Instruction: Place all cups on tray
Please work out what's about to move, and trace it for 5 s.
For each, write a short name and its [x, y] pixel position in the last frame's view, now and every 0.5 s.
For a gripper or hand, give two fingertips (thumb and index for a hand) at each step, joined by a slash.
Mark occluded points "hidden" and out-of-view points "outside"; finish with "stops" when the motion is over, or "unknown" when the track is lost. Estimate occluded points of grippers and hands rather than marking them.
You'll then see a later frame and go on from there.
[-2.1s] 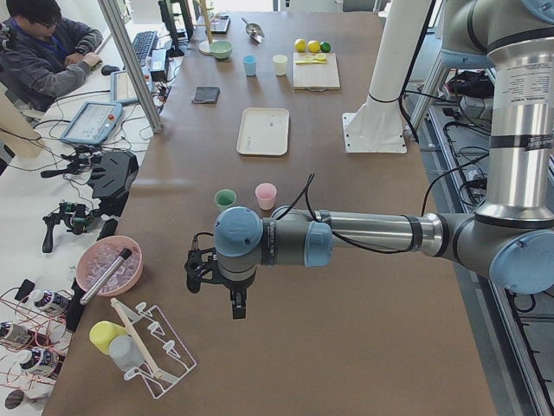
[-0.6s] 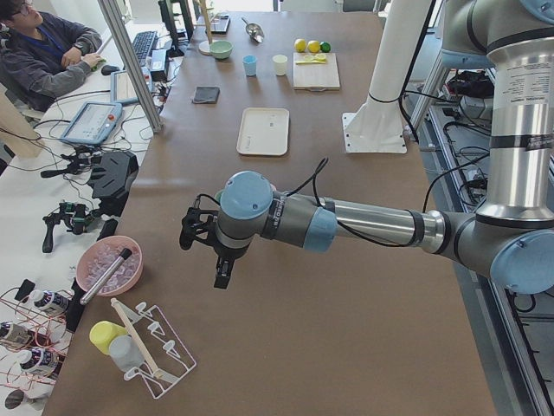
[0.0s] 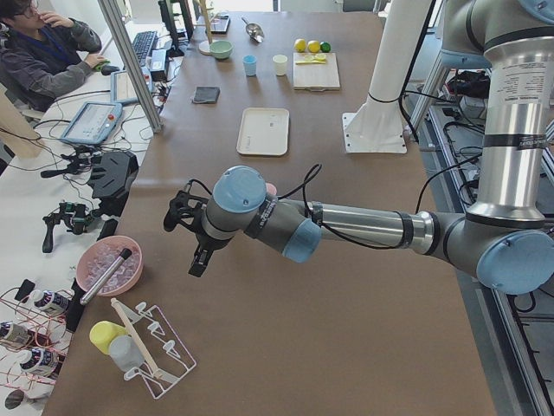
pink cup: [266, 196] hidden hidden hidden [266, 196] [266, 196] [263, 181] [264, 155] [269, 138] [278, 137] [278, 138]
hand on the left: [46, 22]/[40, 14] [50, 19]/[45, 11] [54, 17]/[50, 8] [54, 17]/[52, 7] [55, 17]/[56, 6] stops
robot's left gripper: [194, 267]/[207, 236] [196, 240]/[210, 212] [226, 208]/[233, 181] [246, 213]/[249, 189] [259, 210]/[262, 190] [263, 207]/[265, 198] [264, 194]/[264, 194] [258, 160]/[258, 159] [269, 140]/[269, 140] [277, 143]/[277, 143] [277, 141]/[277, 136]
robot's right gripper: [273, 1]/outside [269, 2]/outside [266, 21]/[266, 15] [269, 37]/[270, 29] stops

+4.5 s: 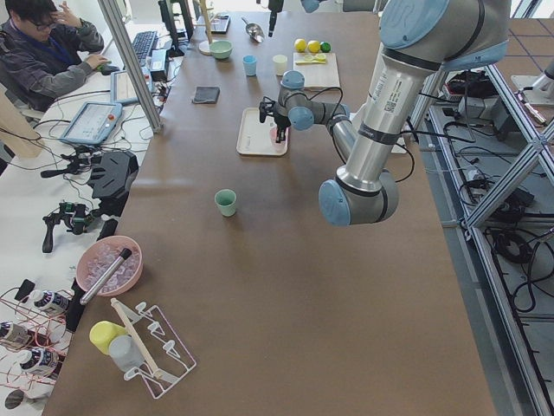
pale yellow cup: [280, 64] [280, 64] [280, 64] [280, 64] [280, 64] hidden hidden [276, 98] [278, 103] [280, 107] [281, 110]
robot's left gripper: [277, 143]/[277, 143] [278, 141]/[278, 138] [259, 144]/[261, 129] [252, 146]/[255, 128] [251, 146]/[254, 129] [248, 147]/[251, 130] [238, 161]/[243, 143] [235, 166]/[241, 148] [235, 167]/[240, 149] [235, 169]/[240, 151] [229, 186]/[236, 169]
robot's right gripper: [269, 37]/[270, 30] [270, 38]/[271, 31] [272, 46]/[274, 38] [280, 57]/[281, 49] [281, 61]/[281, 57] [274, 63]/[274, 63] [269, 77]/[269, 77] [281, 99]/[281, 98] [282, 104]/[282, 103] [274, 101]/[278, 94] [259, 79]/[262, 71]

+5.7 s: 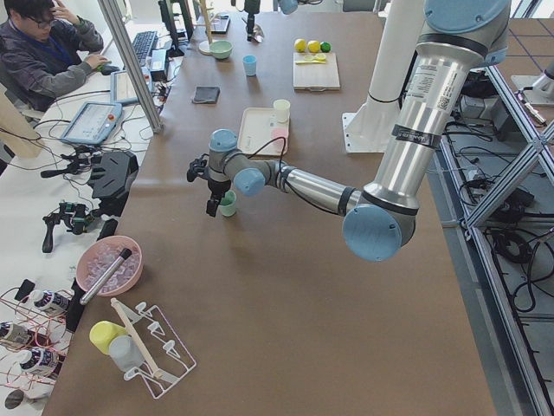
green cup: [226, 202] [226, 202] [228, 193] [232, 162] [240, 143] [247, 138] [251, 139] stops
robot's left gripper: [213, 215]/[222, 198] [215, 220]/[222, 207] [225, 202]/[225, 202] [225, 172]/[225, 172] [239, 149]/[240, 148] [249, 143]/[249, 142] [250, 143]/[250, 139] [239, 141]/[242, 125] [232, 146]/[237, 129] [231, 147]/[236, 130] [225, 150]/[230, 133]
robot's right gripper: [249, 42]/[249, 35] [249, 40]/[249, 33] [250, 41]/[250, 33] [253, 42]/[252, 34] [253, 41]/[251, 33] [252, 44]/[250, 36] [251, 45]/[250, 37] [252, 49]/[251, 41] [250, 60]/[250, 54] [249, 64]/[249, 62] [245, 70]/[245, 69]

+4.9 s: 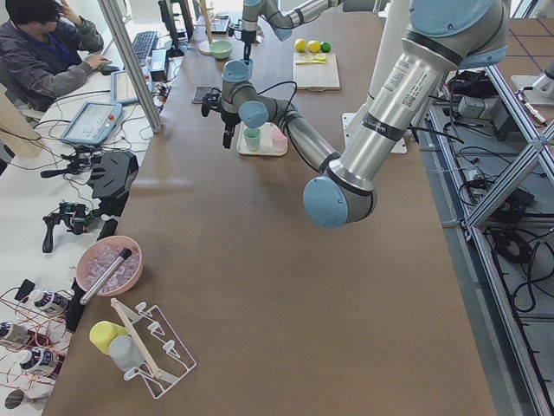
blue cup: [247, 68] [250, 89] [252, 105] [254, 110] stops
robot's left gripper: [228, 148]/[232, 131] [214, 165]/[222, 147] [210, 174]/[219, 156] [210, 175]/[219, 157] [201, 207]/[212, 186] [217, 267]/[227, 241] [249, 299]/[254, 268] [258, 305]/[260, 273] [251, 287]/[253, 256] [243, 283]/[247, 252] [242, 282]/[246, 251]
robot's right gripper: [246, 66]/[246, 66] [245, 86]/[246, 86] [254, 105]/[255, 104] [250, 101]/[254, 94] [243, 65]/[245, 57] [251, 36]/[250, 28] [268, 26]/[267, 19] [270, 19]/[271, 12] [273, 13]/[274, 6] [280, 8]/outside [281, 7]/outside

